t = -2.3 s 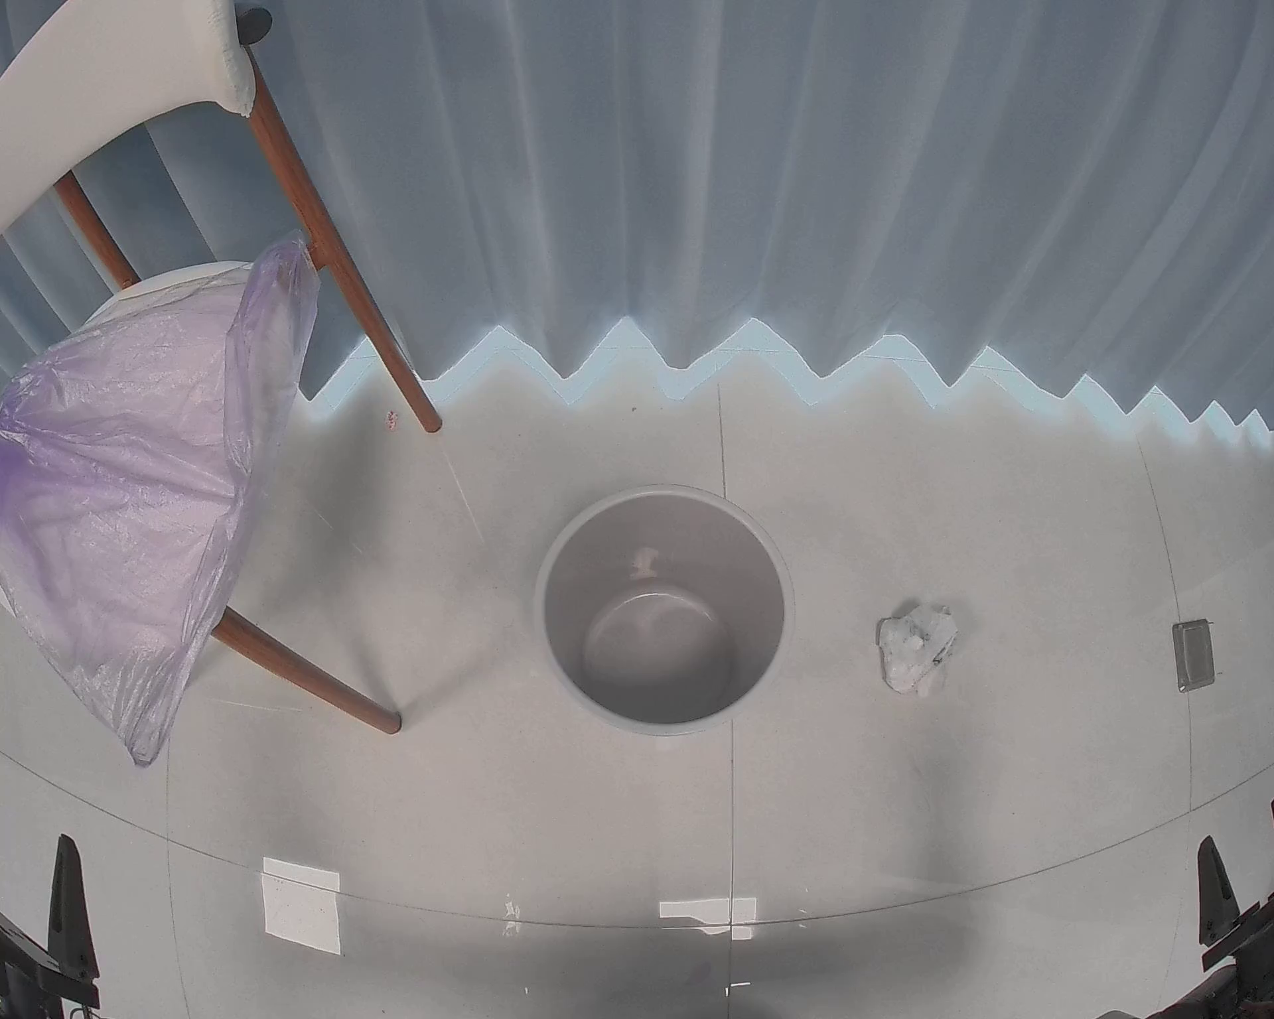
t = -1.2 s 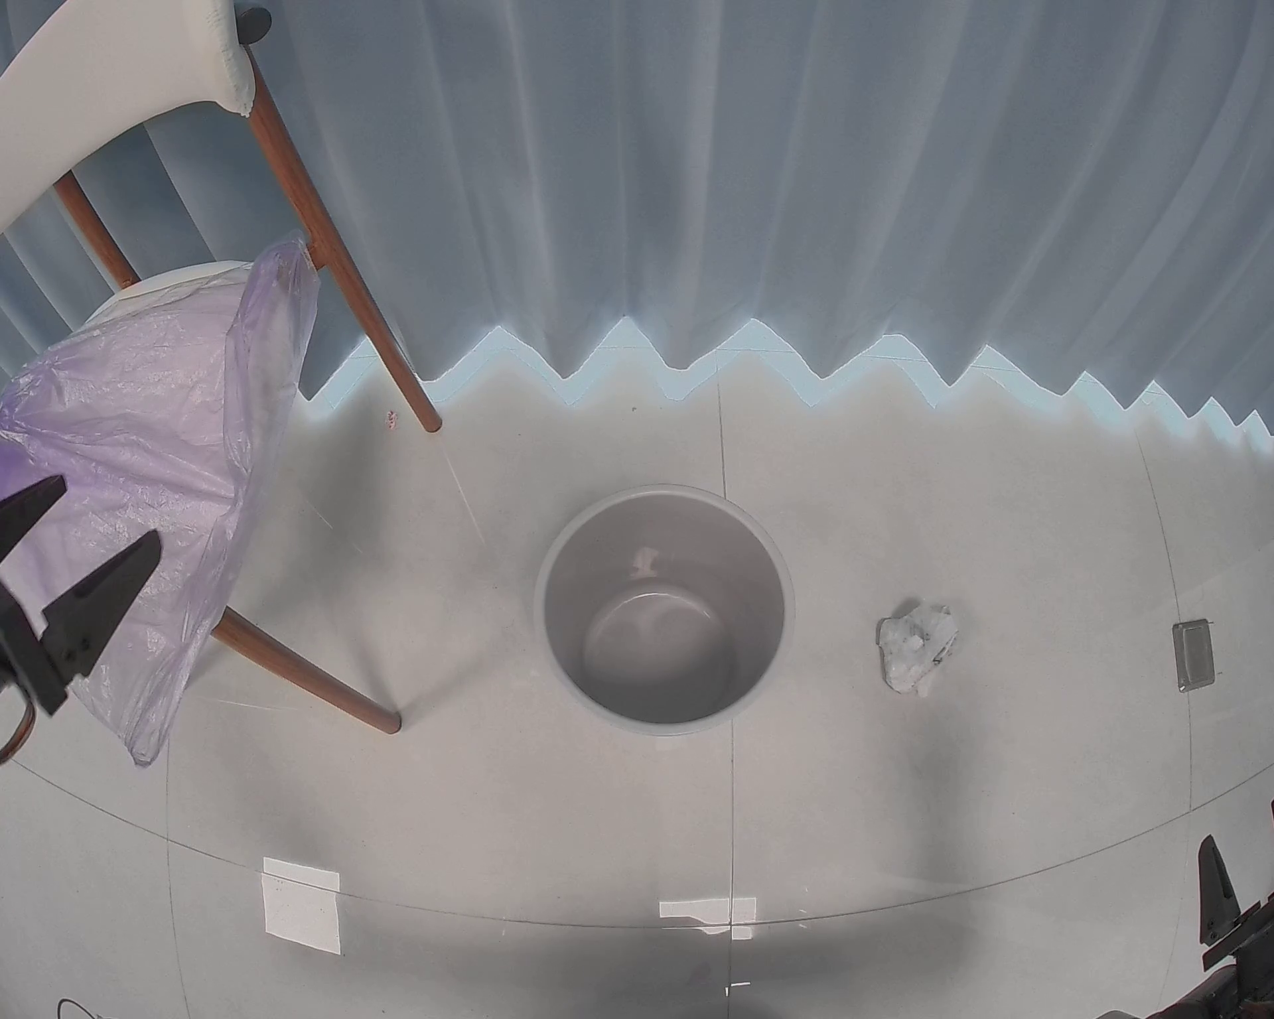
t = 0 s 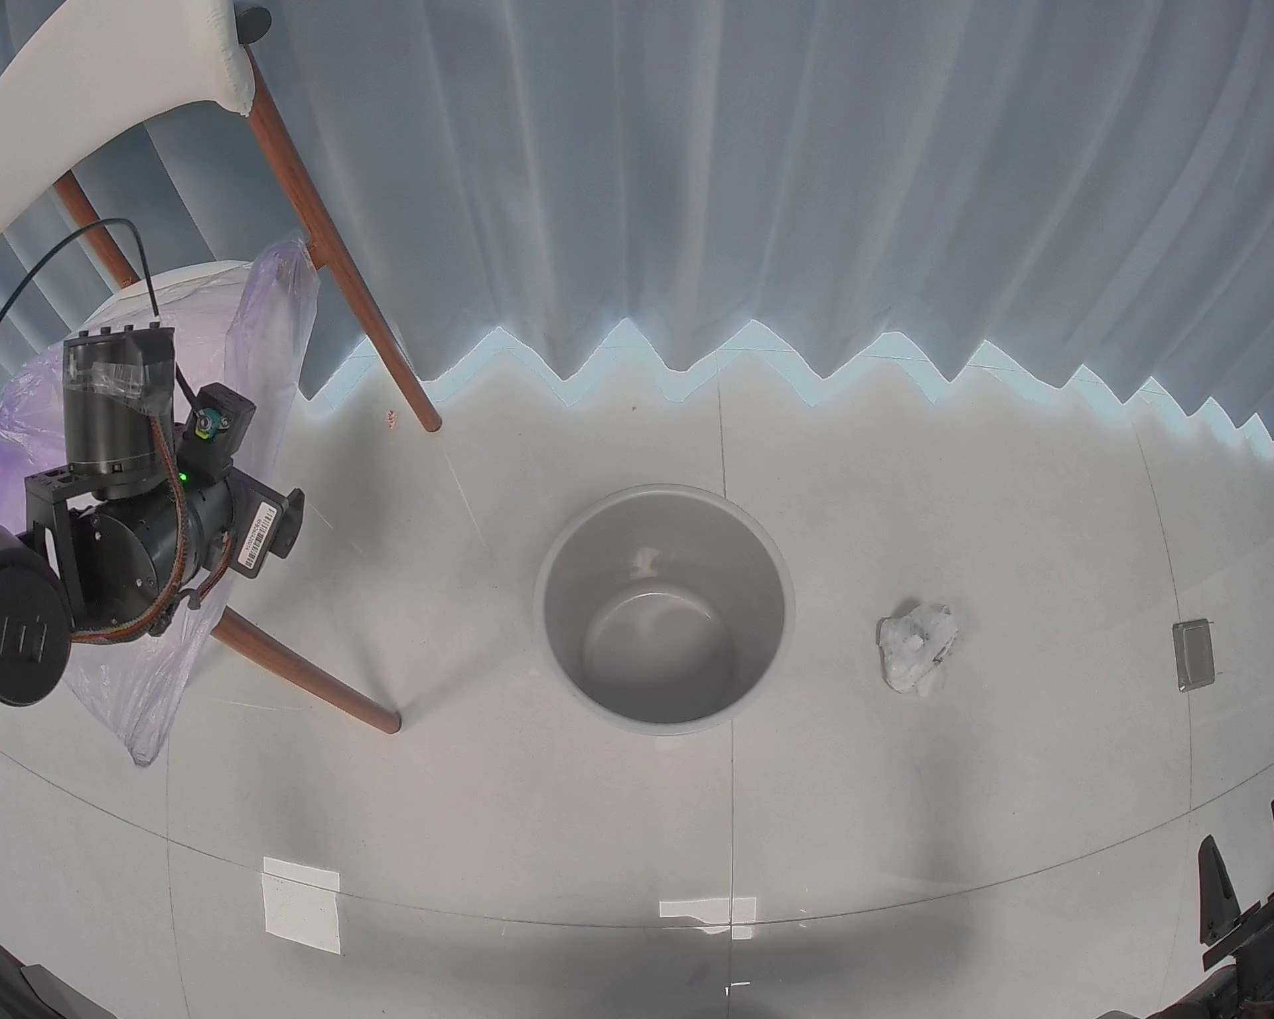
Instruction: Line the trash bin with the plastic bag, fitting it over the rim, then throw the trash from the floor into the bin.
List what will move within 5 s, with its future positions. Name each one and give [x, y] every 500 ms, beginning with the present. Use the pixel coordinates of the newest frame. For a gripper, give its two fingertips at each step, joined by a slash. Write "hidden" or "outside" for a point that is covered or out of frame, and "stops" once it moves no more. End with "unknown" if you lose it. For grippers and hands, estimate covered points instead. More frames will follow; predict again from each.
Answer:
purple plastic bag: [143, 478] [133, 476] [123, 475] [117, 470] [129, 455] [160, 435] [222, 428] [370, 445] [498, 506] [525, 545] [525, 575]
robot's left gripper: [191, 436]/[296, 499] [182, 441]/[280, 505] [216, 455]/[222, 459] [174, 426]/[181, 427] [178, 387]/[183, 386] [166, 301]/[167, 295] [189, 314]/[182, 307] [364, 315]/[359, 308] [449, 334]/[449, 331] [440, 382]/[441, 380] [496, 447]/[498, 448]

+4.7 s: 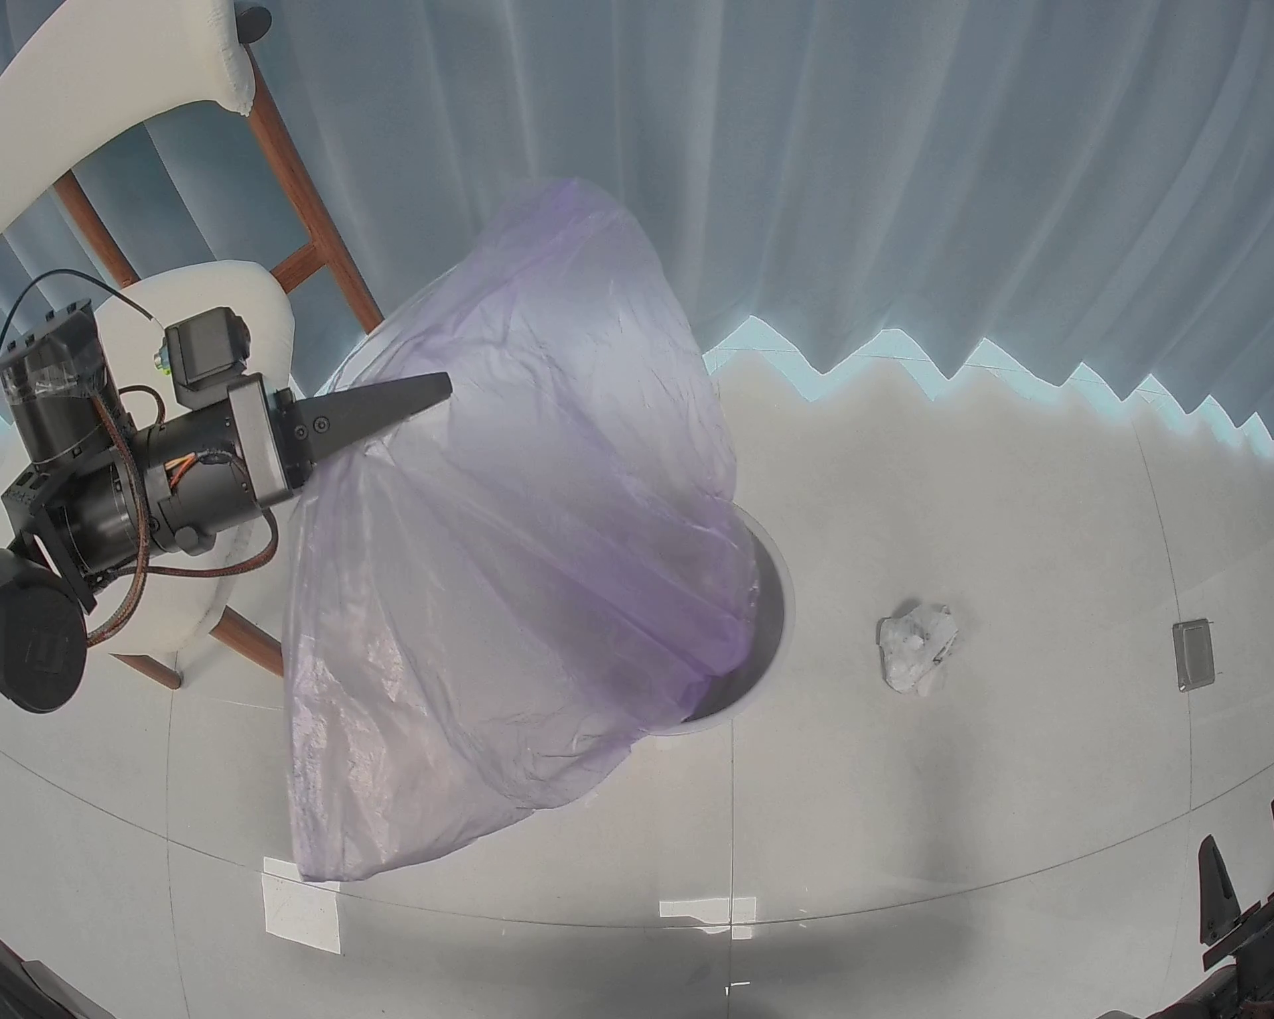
purple plastic bag: [517, 547] [529, 593] [567, 573] [600, 585] [629, 658] [629, 697] [627, 697] [623, 697] [620, 698] [633, 703] [646, 708]
robot's left gripper: [443, 390]/[445, 389] [551, 475]/[555, 476] [595, 428]/[599, 429] [632, 440]/[636, 440] [631, 594]/[636, 598] [637, 719]/[641, 724] [611, 698]/[616, 705] [617, 694]/[621, 701] [609, 696]/[614, 703] [617, 709]/[622, 716] [657, 744]/[661, 752]
robot's right gripper: [1209, 843]/[1273, 807] [1209, 843]/[1273, 807] [1209, 843]/[1273, 807] [1209, 843]/[1273, 807] [1209, 842]/[1273, 807] [1209, 842]/outside [1242, 794]/outside [1119, 766]/[1180, 738] [963, 650]/[1039, 640] [849, 554]/[891, 546] [788, 546]/[792, 544]

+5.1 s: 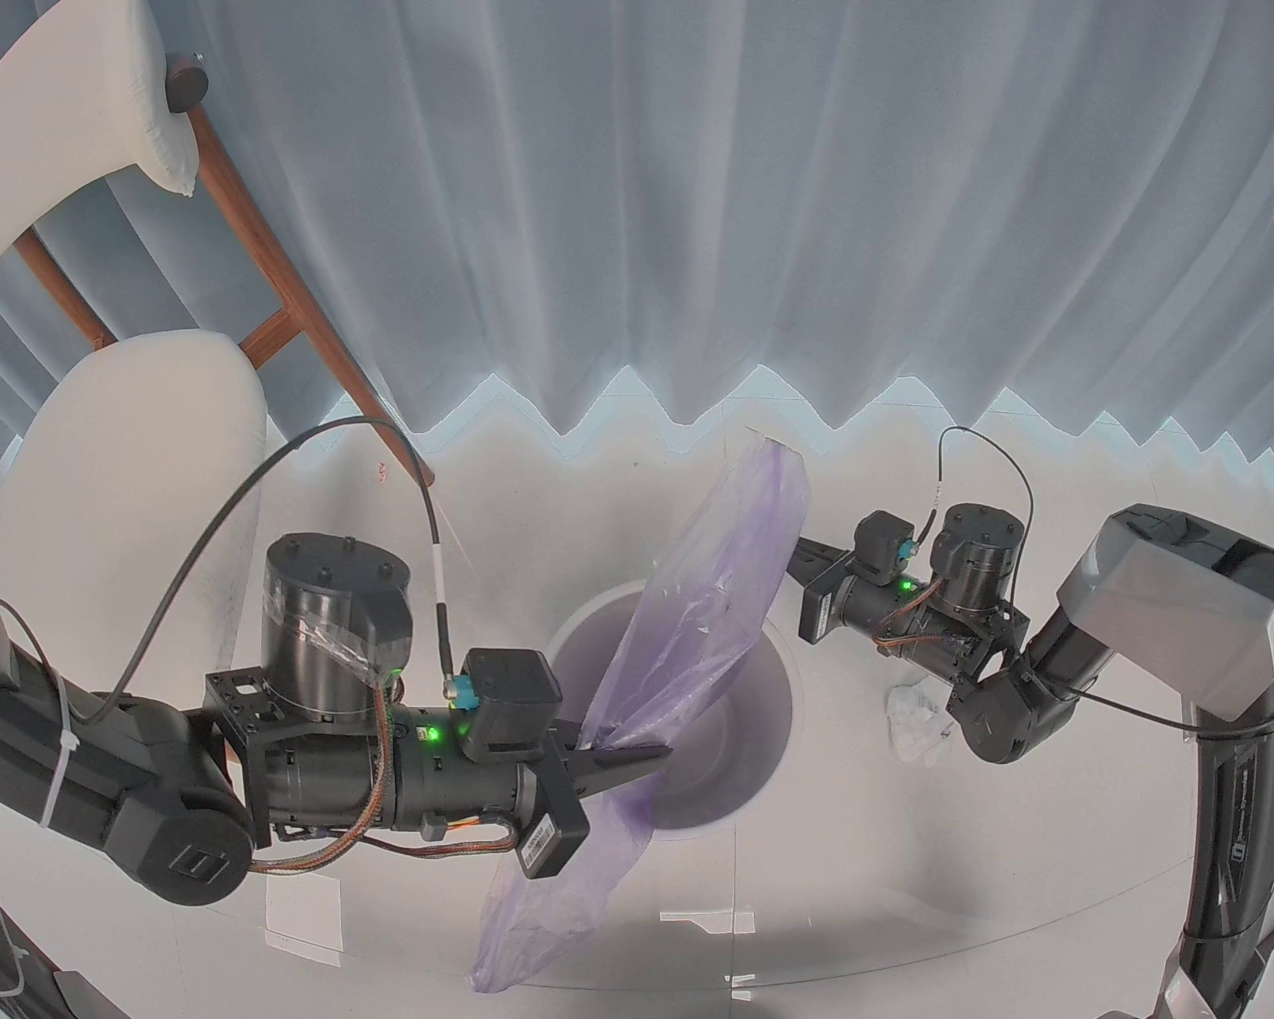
purple plastic bag: [649, 709] [636, 722] [629, 728] [643, 709] [647, 697] [654, 690] [667, 673] [666, 673] [659, 693] [663, 708] [668, 725]
robot's left gripper: [661, 748]/[666, 756] [641, 725]/[645, 733] [689, 645]/[694, 651] [672, 606]/[677, 611] [678, 578]/[683, 583] [676, 582]/[682, 587] [668, 610]/[673, 616] [656, 649]/[661, 654] [632, 675]/[636, 680] [638, 713]/[642, 719] [647, 729]/[652, 734]
robot's right gripper: [773, 547]/[777, 544] [734, 606]/[737, 602] [682, 683]/[686, 679] [772, 724]/[776, 720] [700, 876]/[703, 871] [623, 928]/[627, 923] [596, 811]/[601, 808] [628, 772]/[633, 770] [648, 851]/[653, 848] [764, 784]/[770, 782] [751, 712]/[846, 732]

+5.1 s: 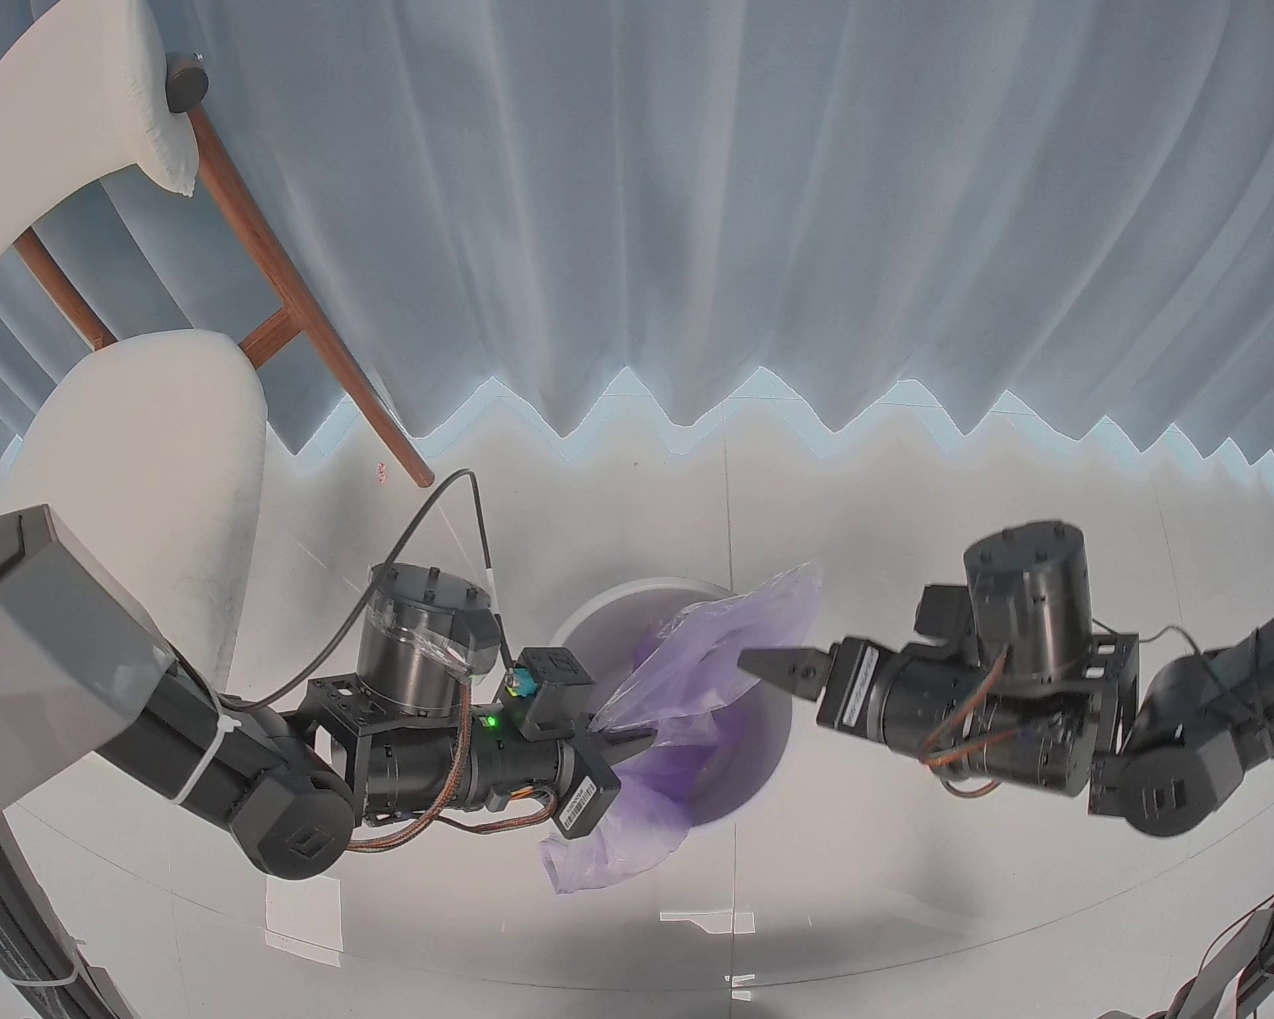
purple plastic bag: [669, 728] [669, 734] [669, 734] [669, 737] [669, 740] [673, 724] [681, 716] [681, 718] [681, 720] [665, 681] [645, 641]
robot's left gripper: [647, 731]/[652, 737] [643, 735]/[648, 741] [640, 734]/[645, 740] [639, 735]/[644, 740] [634, 747]/[639, 753] [590, 700]/[672, 787] [520, 652]/[610, 730] [515, 670]/[602, 744] [535, 701]/[614, 770] [570, 727]/[574, 731] [493, 666]/[497, 667]
robot's right gripper: [749, 665]/[844, 698] [748, 589]/[841, 638] [745, 648]/[840, 685] [755, 675]/[803, 692] [756, 677]/[762, 679] [771, 661]/[777, 663] [793, 676]/[799, 676] [797, 663]/[803, 663] [796, 628]/[801, 629] [813, 589]/[818, 591] [833, 530]/[838, 532]

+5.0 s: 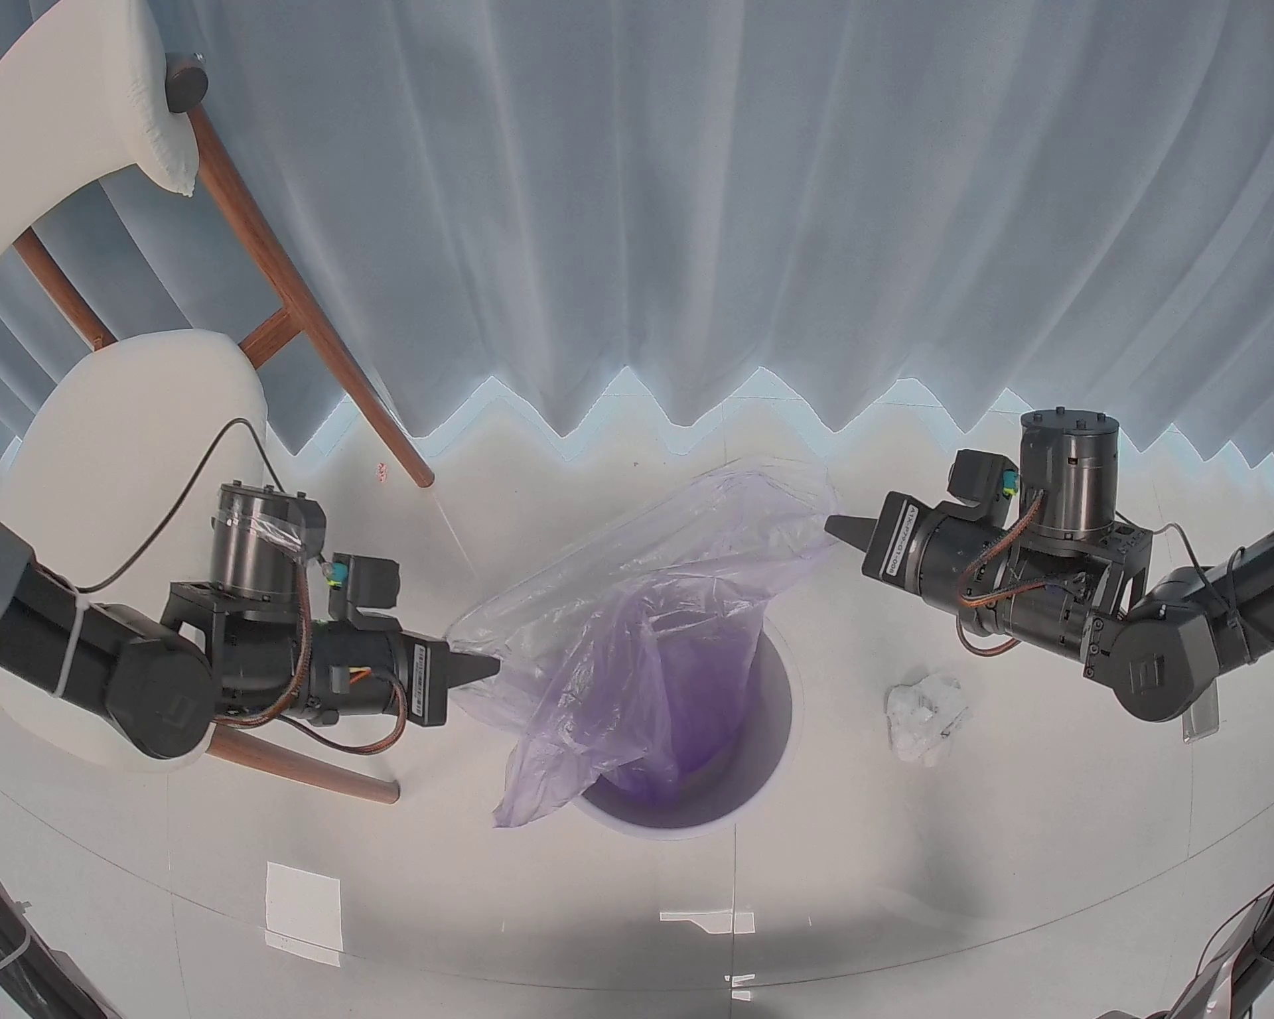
purple plastic bag: [645, 641] [645, 625] [667, 645] [667, 637] [672, 645] [677, 653] [688, 626] [685, 617] [677, 643] [675, 695] [670, 744]
robot's left gripper: [493, 666]/[497, 667] [508, 598]/[512, 595] [529, 612]/[532, 609] [540, 596]/[544, 593] [556, 599]/[560, 596] [553, 598]/[556, 595] [517, 585]/[521, 582] [494, 637]/[498, 633] [483, 684]/[486, 681] [467, 762]/[471, 761] [454, 823]/[458, 824]
robot's right gripper: [833, 530]/[838, 532] [832, 522]/[836, 524] [836, 551]/[841, 553] [821, 533]/[888, 574] [733, 581]/[814, 615] [747, 638]/[762, 643] [867, 584]/[871, 586] [864, 582]/[868, 584] [843, 626]/[847, 628] [858, 692]/[862, 693] [855, 764]/[860, 765]

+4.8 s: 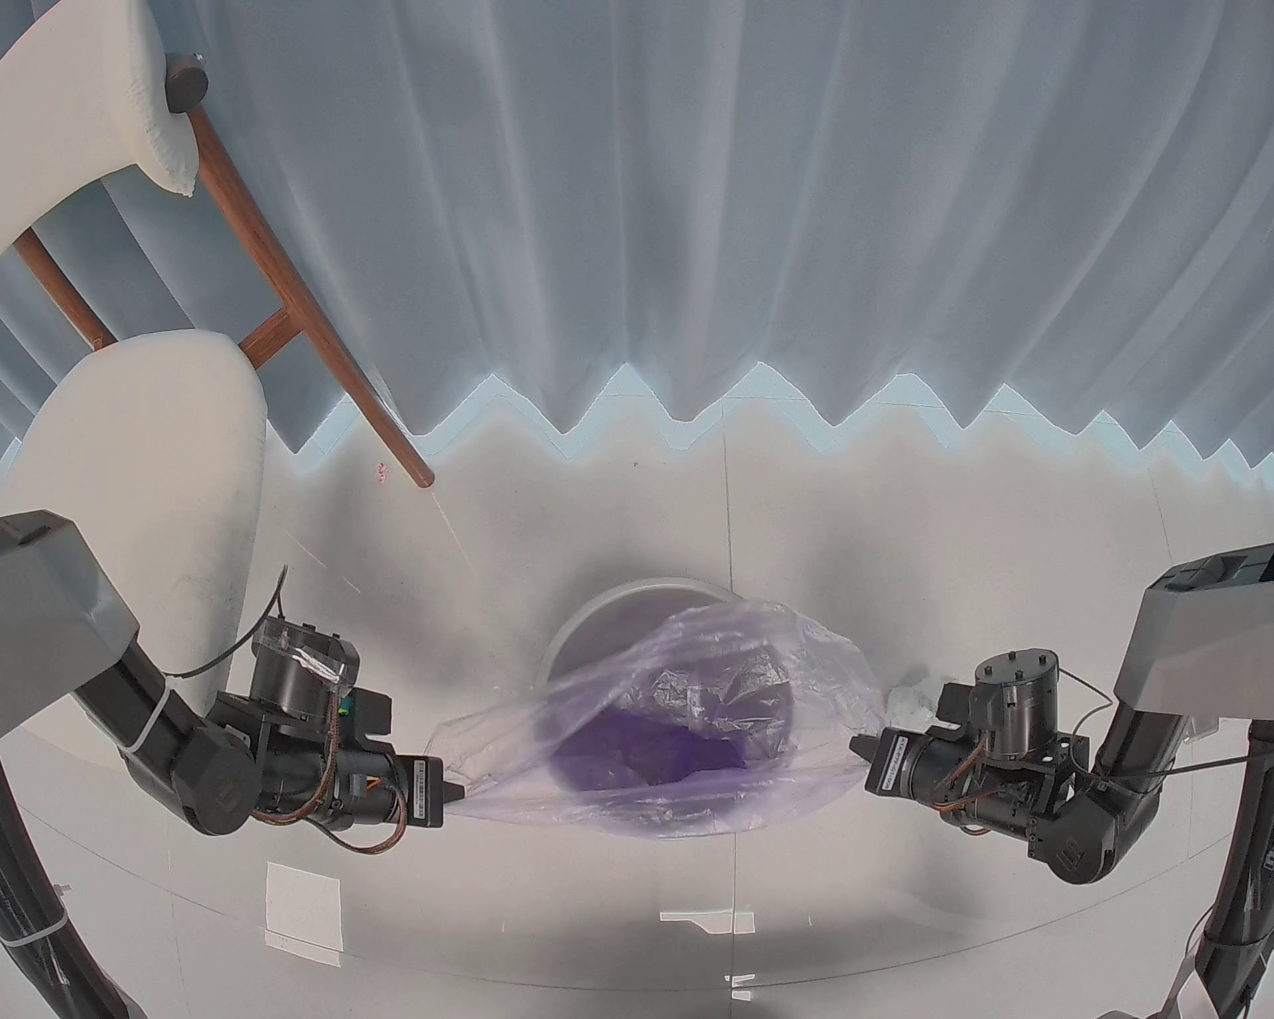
purple plastic bag: [673, 728] [665, 766] [667, 756] [677, 746] [677, 742] [682, 734] [682, 734] [669, 732] [670, 732] [673, 728] [677, 722]
robot's left gripper: [459, 793]/[463, 793] [448, 837]/[452, 838] [446, 803]/[450, 804] [456, 757]/[480, 766] [423, 714]/[507, 738] [409, 694]/[494, 699] [393, 681]/[480, 681] [410, 761]/[495, 777] [485, 762]/[555, 748] [550, 761]/[620, 720] [598, 731]/[636, 695]
robot's right gripper: [857, 745]/[861, 746] [852, 776]/[856, 776] [858, 762]/[862, 762] [840, 725]/[904, 725] [834, 701]/[912, 692] [819, 627]/[898, 623] [806, 600]/[886, 601] [815, 710]/[894, 738] [762, 681]/[840, 727] [786, 683]/[791, 686] [785, 662]/[789, 665]

